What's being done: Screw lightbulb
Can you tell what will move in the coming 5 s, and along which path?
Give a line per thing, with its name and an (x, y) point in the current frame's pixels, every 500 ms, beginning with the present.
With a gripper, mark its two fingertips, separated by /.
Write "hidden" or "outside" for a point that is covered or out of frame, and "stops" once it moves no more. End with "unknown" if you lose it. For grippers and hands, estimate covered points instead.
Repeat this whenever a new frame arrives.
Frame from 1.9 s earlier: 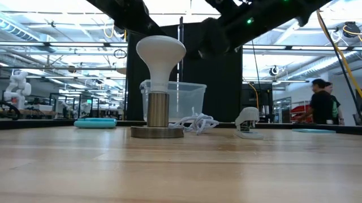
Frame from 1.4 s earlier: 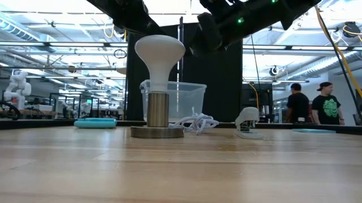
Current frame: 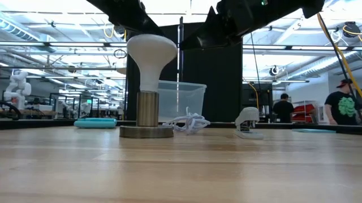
robot's left gripper: (162, 35)/(161, 35) (151, 26)/(150, 23) (134, 34)/(134, 34) (133, 43)/(133, 43) (131, 57)/(131, 57) (122, 52)/(122, 52) (121, 31)/(121, 31) (127, 32)/(127, 32) (118, 22)/(118, 22) (122, 28)/(122, 28) (123, 37)/(123, 37)
robot's right gripper: (181, 50)/(181, 50) (184, 52)/(184, 52) (184, 58)/(184, 58) (180, 55)/(180, 55) (178, 52)/(178, 52) (180, 52)/(180, 52) (180, 56)/(180, 56) (177, 53)/(177, 53) (174, 51)/(174, 51) (163, 58)/(163, 58) (163, 60)/(163, 60)

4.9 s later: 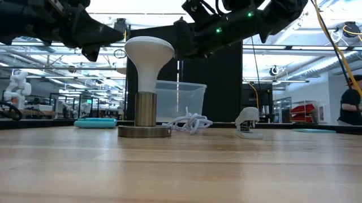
white lightbulb: (149, 63) (150, 63) (150, 63) (132, 61) (123, 59) stops
metal lamp base with socket: (145, 118) (145, 118) (145, 118) (127, 117) (119, 117) (118, 117) (118, 117) (119, 117) (121, 117) stops
bundled white power cord: (189, 123) (189, 123) (189, 123) (179, 123) (173, 123) stops
robot's left gripper: (123, 36)/(123, 36) (126, 42)/(126, 42) (128, 47)/(128, 47) (129, 60)/(129, 60) (128, 64)/(128, 64) (109, 7)/(109, 7) (103, 26)/(103, 26) (109, 43)/(109, 43) (113, 61)/(113, 61) (95, 16)/(95, 16) (93, 32)/(93, 32)
robot's right gripper: (163, 60)/(163, 60) (163, 60)/(163, 60) (164, 59)/(164, 59) (168, 59)/(168, 59) (169, 60)/(169, 60) (168, 55)/(168, 55) (158, 47)/(158, 47) (154, 47)/(154, 47) (154, 49)/(154, 49) (158, 55)/(158, 55) (154, 47)/(154, 47)

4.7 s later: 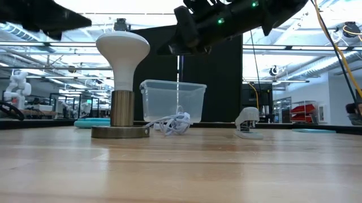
white lightbulb: (123, 59) (127, 59) (130, 60) (128, 60) (124, 60) (124, 60) (124, 60) (126, 60) (122, 61) (119, 61) (118, 61)
metal lamp base with socket: (121, 117) (123, 117) (125, 117) (124, 117) (122, 117) (122, 117) (122, 117) (124, 117) (115, 116) stops
robot's left gripper: (90, 20)/(90, 20) (97, 40)/(97, 40) (107, 48)/(107, 48) (109, 59)/(109, 59) (114, 59)/(114, 59) (107, 25)/(107, 25) (88, 19)/(88, 19) (100, 48)/(100, 48) (108, 60)/(108, 60) (106, 64)/(106, 64) (99, 54)/(99, 54)
robot's right gripper: (158, 54)/(158, 54) (153, 45)/(153, 45) (153, 54)/(153, 54) (150, 49)/(150, 49) (152, 57)/(152, 57) (155, 74)/(155, 74) (152, 63)/(152, 63) (148, 58)/(148, 58) (149, 56)/(149, 56) (148, 62)/(148, 62) (153, 58)/(153, 58)

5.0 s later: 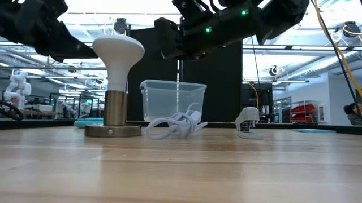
bundled white power cord: (177, 123) (177, 123) (177, 123) (177, 124) (177, 124) (177, 124) (178, 124) (178, 124) (175, 124) (169, 125) (169, 125)
robot's left gripper: (99, 54)/(99, 54) (97, 57)/(97, 57) (86, 37)/(86, 37) (95, 50)/(95, 50) (102, 56)/(102, 56) (104, 57)/(104, 57) (91, 22)/(91, 22) (95, 37)/(95, 37) (102, 51)/(102, 51) (103, 61)/(103, 61) (91, 31)/(91, 31)
robot's right gripper: (153, 58)/(153, 58) (151, 54)/(151, 54) (150, 55)/(150, 55) (145, 53)/(145, 53) (146, 54)/(146, 54) (142, 55)/(142, 55) (152, 68)/(152, 68) (149, 59)/(149, 59) (148, 56)/(148, 56) (142, 53)/(142, 53) (150, 65)/(150, 65)

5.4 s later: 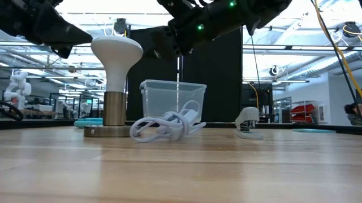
white lightbulb: (117, 61) (121, 63) (119, 62) (117, 62) (116, 62) (121, 63) (126, 63) (126, 63) (134, 63) (145, 62) (154, 61)
metal lamp base with socket: (113, 117) (118, 117) (116, 117) (114, 117) (114, 117) (119, 117) (124, 117) (124, 117) (132, 117) (144, 118) (154, 118)
bundled white power cord: (169, 125) (169, 125) (145, 124) (122, 124) (97, 123) (74, 123) (71, 122) (71, 122) (74, 122) (77, 123) (83, 123)
robot's left gripper: (91, 38)/(91, 38) (100, 50)/(100, 50) (101, 67)/(101, 67) (92, 29)/(92, 29) (95, 45)/(95, 45) (104, 54)/(104, 54) (116, 68)/(116, 68) (117, 81)/(117, 81) (125, 99)/(125, 99) (143, 116)/(143, 116) (164, 117)/(164, 117)
robot's right gripper: (146, 58)/(146, 58) (145, 56)/(145, 56) (137, 46)/(137, 46) (144, 57)/(144, 57) (143, 50)/(143, 50) (140, 46)/(140, 46) (138, 42)/(138, 42) (144, 47)/(144, 47) (142, 41)/(142, 41) (141, 36)/(141, 36) (140, 31)/(140, 31)

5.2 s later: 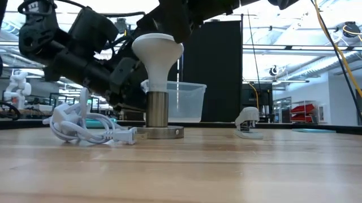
metal lamp base with socket: (157, 118) (157, 118) (157, 118) (157, 118) (157, 118) (157, 118) (157, 118) (156, 118) (155, 117) (153, 114) (151, 112)
bundled white power cord: (85, 123) (85, 123) (85, 123) (85, 123) (86, 123) (91, 123) (95, 123) (98, 123) (100, 123) (97, 123) (96, 123)
robot's left gripper: (162, 111)/(162, 111) (137, 90)/(139, 88) (136, 99)/(135, 96) (148, 110)/(149, 107) (154, 124)/(156, 123) (157, 119)/(160, 118) (160, 116)/(164, 115) (160, 116)/(165, 115) (160, 117)/(165, 117) (160, 118)/(164, 117) (161, 114)/(166, 113)
robot's right gripper: (139, 27)/(139, 27) (141, 23)/(141, 23) (141, 24)/(141, 24) outside (221, 8)/(221, 8) (234, 55)/(234, 55) (195, 66)/(203, 71) (152, 76)/(171, 81) (146, 83)/(162, 86) (145, 81)/(156, 84) (143, 76)/(154, 79)

